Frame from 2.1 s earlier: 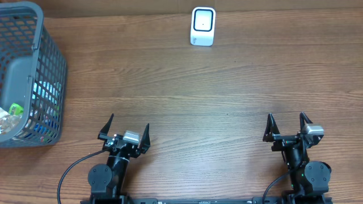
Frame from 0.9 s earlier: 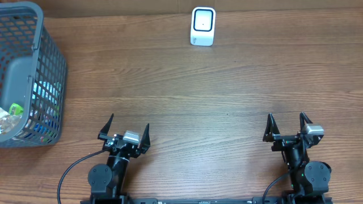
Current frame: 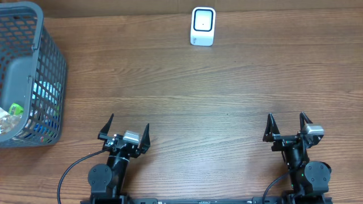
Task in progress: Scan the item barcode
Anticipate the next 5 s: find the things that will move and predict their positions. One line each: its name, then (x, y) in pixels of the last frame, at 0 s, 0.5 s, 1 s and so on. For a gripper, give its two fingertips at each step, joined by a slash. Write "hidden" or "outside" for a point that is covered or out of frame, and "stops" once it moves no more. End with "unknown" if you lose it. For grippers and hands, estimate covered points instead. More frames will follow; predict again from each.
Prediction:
robot's left gripper: (115, 115)/(145, 124) (115, 115)/(145, 124) (115, 115)/(145, 124) (115, 115)/(145, 124) (112, 113)/(144, 120) (97, 96)/(133, 103) (87, 46)/(124, 54) (81, 37)/(117, 45) (63, 35)/(102, 37) outside outside/(2, 70)
robot's right gripper: (270, 114)/(300, 113) (270, 114)/(300, 113) (270, 114)/(300, 113) (270, 114)/(300, 113) (267, 116)/(297, 115) (274, 115)/(306, 113) (285, 106)/(321, 105) (272, 82)/(305, 83) (254, 79)/(283, 81) stops

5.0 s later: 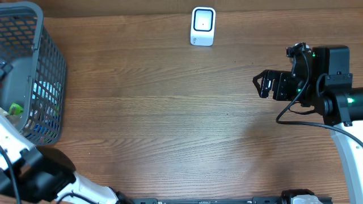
beige and brown snack pouch: (7, 121) hidden hidden hidden hidden hidden (138, 79) (142, 92) (146, 105) stops
robot's left gripper: outside/(2, 70) (14, 130)/(32, 105) (14, 137)/(31, 114) (21, 130)/(26, 124) outside (79, 47)/(79, 47) (146, 107)/(146, 107) (136, 88)/(153, 87) (41, 67)/(69, 56) outside outside

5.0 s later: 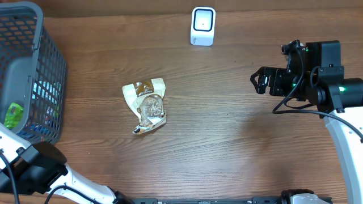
light teal packet: (44, 93) (44, 93) (44, 93) (44, 93) (44, 93) (44, 93) (45, 93) (47, 91) (32, 78) (32, 68) (109, 92)
robot's left gripper: outside (14, 77)/(27, 61) (9, 74)/(25, 57) (10, 73)/(25, 56) (10, 74)/(26, 57) (6, 81)/(21, 62) (21, 96)/(35, 76) (46, 88)/(48, 85) (30, 72)/(32, 69) outside/(0, 48) (105, 84)/(108, 82)
robot's right gripper: (251, 78)/(279, 80) (251, 76)/(279, 77) (251, 76)/(279, 78) (251, 75)/(279, 77) (251, 75)/(279, 76) (250, 75)/(278, 77) (247, 77)/(273, 80) (246, 78)/(271, 81) (245, 78)/(271, 81) (245, 76)/(271, 78) (245, 75)/(271, 77)

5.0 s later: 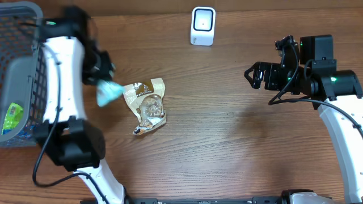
gray plastic basket: (27, 74) (27, 74) (27, 75) (27, 76) (27, 77) (28, 81) (28, 85) stops
light teal packet: (109, 92) (122, 120) (121, 124) stops
dark blue snack wrapper: (30, 133) (30, 133) (30, 133) (30, 133) (31, 134) (32, 133) (34, 132) (5, 96) (66, 54) (134, 92) (149, 113)
green snack bag: (28, 117) (28, 117) (29, 118) (29, 120) (29, 122) (30, 126) (30, 130) stops
robot's left gripper: (105, 84)/(108, 82) (111, 107)/(128, 103) (35, 49)/(61, 35) outside (8, 135)/(15, 113) (31, 151)/(36, 132) (37, 139)/(37, 138) outside (75, 53)/(75, 53) (145, 98)/(146, 98) (134, 89)/(148, 89)

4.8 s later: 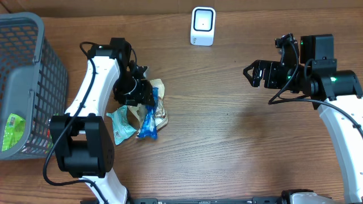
green snack bag: (30, 131) (30, 131) (30, 131) (30, 131) (30, 131) (30, 131) (30, 129) (13, 96) (67, 49) (134, 58) (174, 103)
robot's left gripper: (138, 105)/(152, 104) (85, 43)/(106, 37) outside outside/(12, 87) (22, 129)/(34, 103) (36, 138)/(47, 114) (42, 126)/(42, 125) outside (77, 30)/(77, 30) (172, 84)/(172, 84) (178, 112)/(195, 111)

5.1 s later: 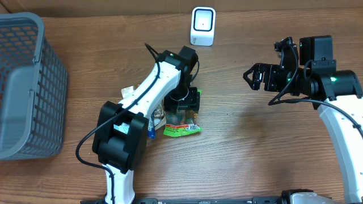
beige and brown snack pouch: (145, 107) (145, 107) (145, 107) (141, 108) (137, 110) (133, 111) stops
light teal packet: (121, 124) (121, 124) (121, 124) (117, 124) (113, 124) (109, 125) stops
dark blue snack wrapper: (148, 113) (148, 113) (148, 113) (143, 116) (138, 118) (133, 121) stops
green snack bag: (182, 112) (182, 112) (182, 112) (185, 106) (188, 99) (191, 92) (196, 78) (196, 95) (195, 110) (192, 114) (188, 118)
robot's left gripper: (177, 112)/(195, 111) (149, 58)/(171, 51) (120, 53)/(145, 40) stops
robot's right gripper: (244, 76)/(269, 78) (229, 75)/(252, 79) (195, 94)/(213, 98) (184, 98)/(197, 103) (178, 115)/(178, 115) (198, 80)/(198, 80) (218, 82)/(218, 82) (203, 98)/(210, 105) (206, 78)/(228, 74) (196, 99)/(210, 90) (200, 100)/(200, 100)

